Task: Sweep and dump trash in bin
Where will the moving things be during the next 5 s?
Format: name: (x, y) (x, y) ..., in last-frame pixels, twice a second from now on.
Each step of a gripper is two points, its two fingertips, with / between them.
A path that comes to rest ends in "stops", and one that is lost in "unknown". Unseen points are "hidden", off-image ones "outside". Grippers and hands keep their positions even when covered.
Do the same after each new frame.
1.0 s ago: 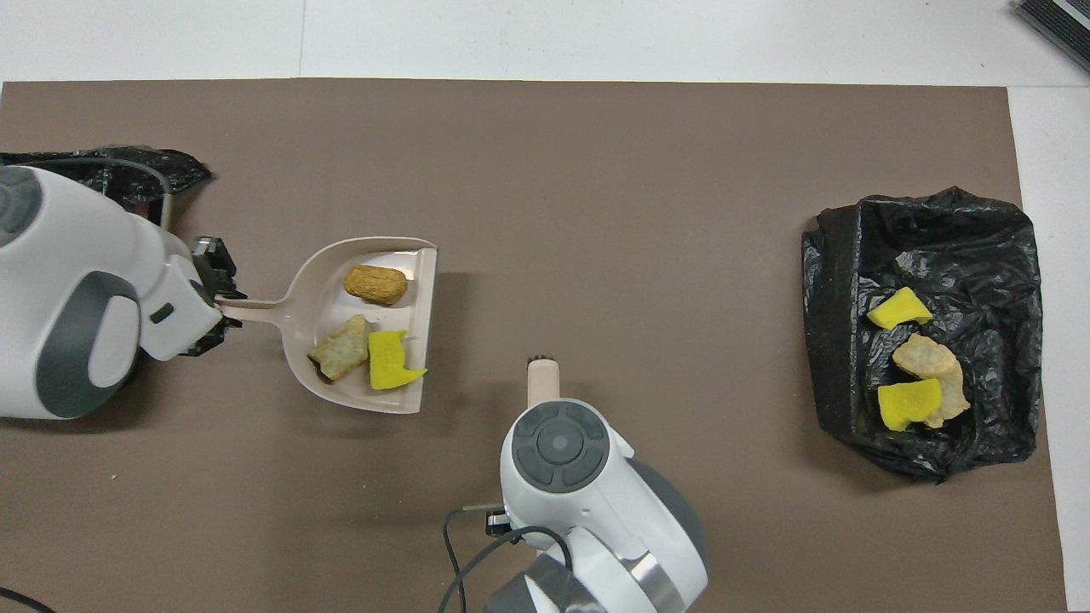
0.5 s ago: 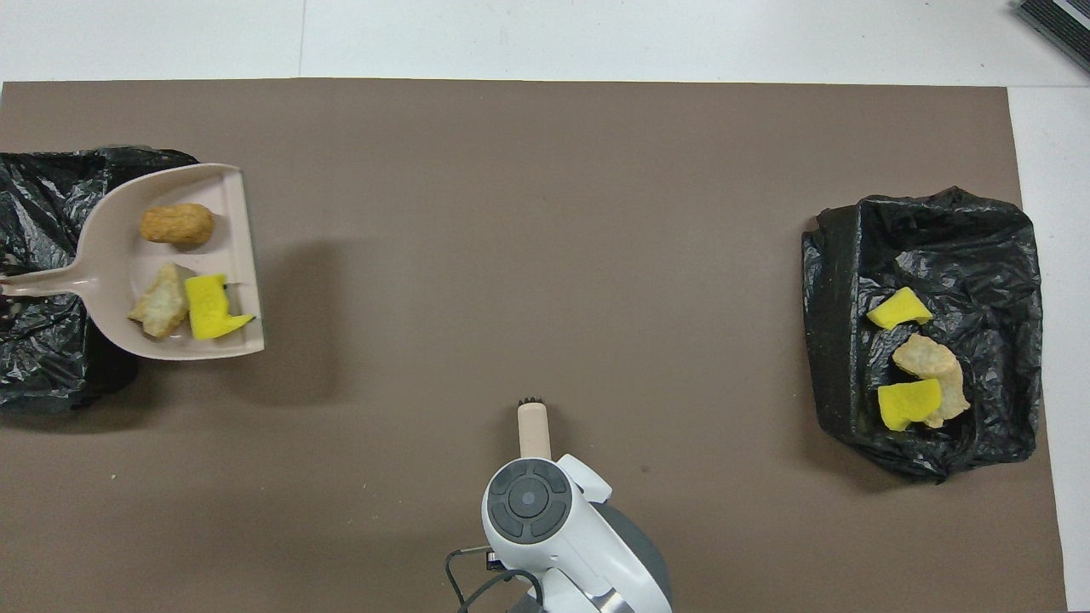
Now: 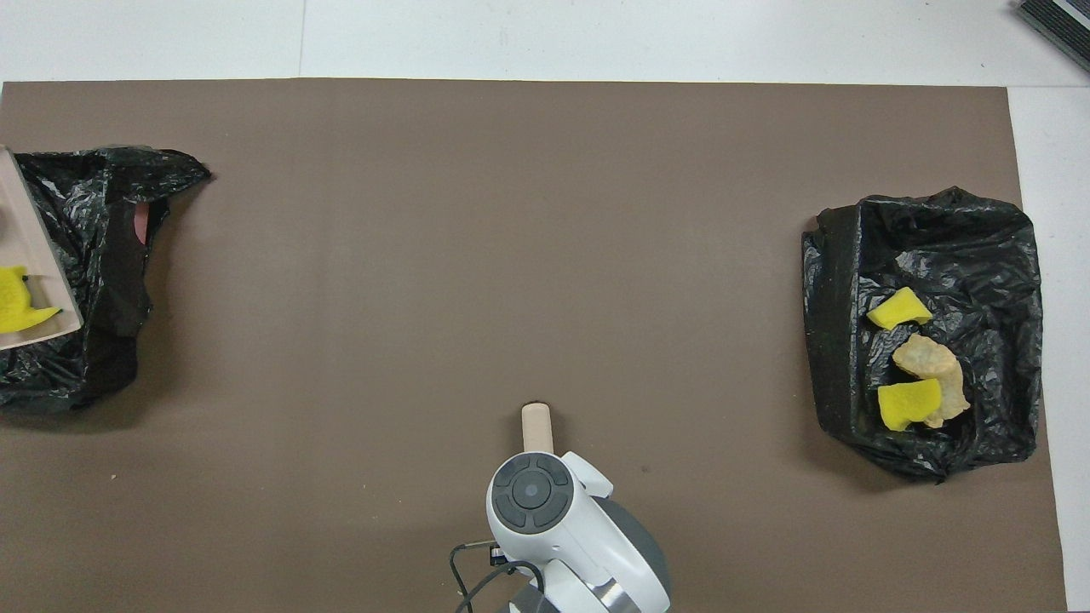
beige dustpan: (17, 264) hidden hidden hidden (89, 206) (245, 184) (386, 187) (481, 215) (515, 228) stops
yellow sponge piece: (20, 301) (19, 337) (45, 335) (56, 337) (58, 337) (58, 337) hidden (58, 337) (58, 337) (58, 337) hidden
robot's left gripper: outside outside outside outside outside (152, 259)/(134, 242) (379, 268)/(357, 264) (502, 283)/(480, 285) (536, 305)/(511, 308) (504, 288)/(436, 294) (304, 276)/(217, 267)
robot's right gripper: (556, 561)/(537, 563) (566, 549)/(516, 553) (577, 474)/(512, 476) (674, 342)/(605, 338) (848, 269)/(766, 271) (1001, 306)/(904, 304) (1062, 325)/(967, 318) (1060, 325)/(965, 318) (1074, 321)/(977, 319) stops

